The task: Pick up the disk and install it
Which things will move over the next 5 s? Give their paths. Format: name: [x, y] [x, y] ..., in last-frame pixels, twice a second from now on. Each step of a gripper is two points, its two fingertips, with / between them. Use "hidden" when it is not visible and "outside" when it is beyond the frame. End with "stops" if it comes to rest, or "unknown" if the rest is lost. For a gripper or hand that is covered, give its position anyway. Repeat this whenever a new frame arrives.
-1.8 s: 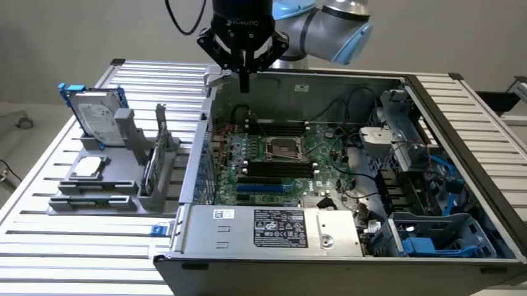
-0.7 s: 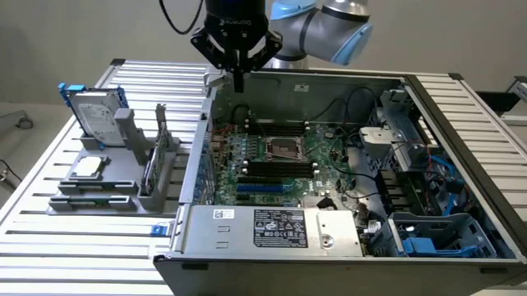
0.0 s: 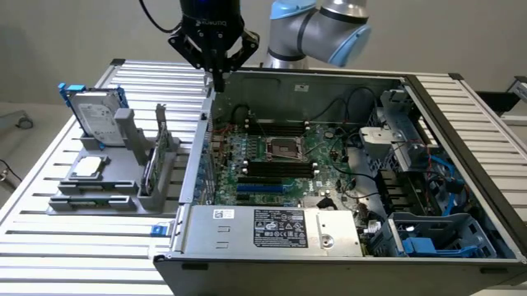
gripper: [222, 94]/[222, 94] [209, 95]/[209, 95] [197, 97]/[196, 97] [185, 99]/[184, 99] [173, 101]/[173, 101] [161, 102]/[161, 102] [149, 100]/[149, 100] [137, 98]/[137, 98] [128, 95]/[127, 95] [120, 91]/[119, 91] [113, 86]/[113, 86]

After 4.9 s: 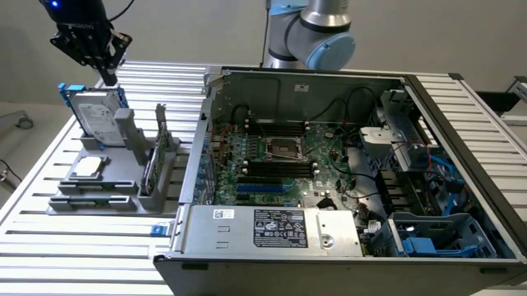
gripper: [115, 87]/[114, 87] [107, 83]/[107, 83] [96, 83]/[95, 83] [84, 82]/[83, 82] [76, 82]/[76, 82] [76, 82]/[76, 82] [76, 82]/[76, 82] [76, 82]/[76, 82] [77, 78]/[77, 78] stops

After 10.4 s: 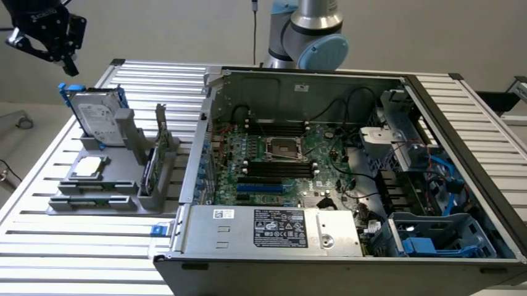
gripper: [75, 77]/[75, 77] [75, 77]/[75, 78] [75, 78]/[75, 78] [75, 78]/[75, 78] [75, 78]/[75, 79] [75, 79]/[75, 79] [75, 79]/[75, 79] [75, 79]/[74, 81] [77, 75]/[72, 84] [79, 75]/[70, 88] [80, 79]/[72, 92]

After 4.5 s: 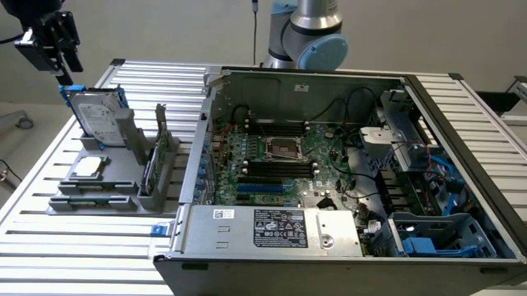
gripper: [79, 75]/[70, 88] [80, 79]/[72, 92] [81, 83]/[72, 96] [82, 88]/[73, 101] [83, 92]/[75, 105] [86, 96]/[78, 109] [87, 99]/[80, 113] [89, 102]/[81, 116] stops

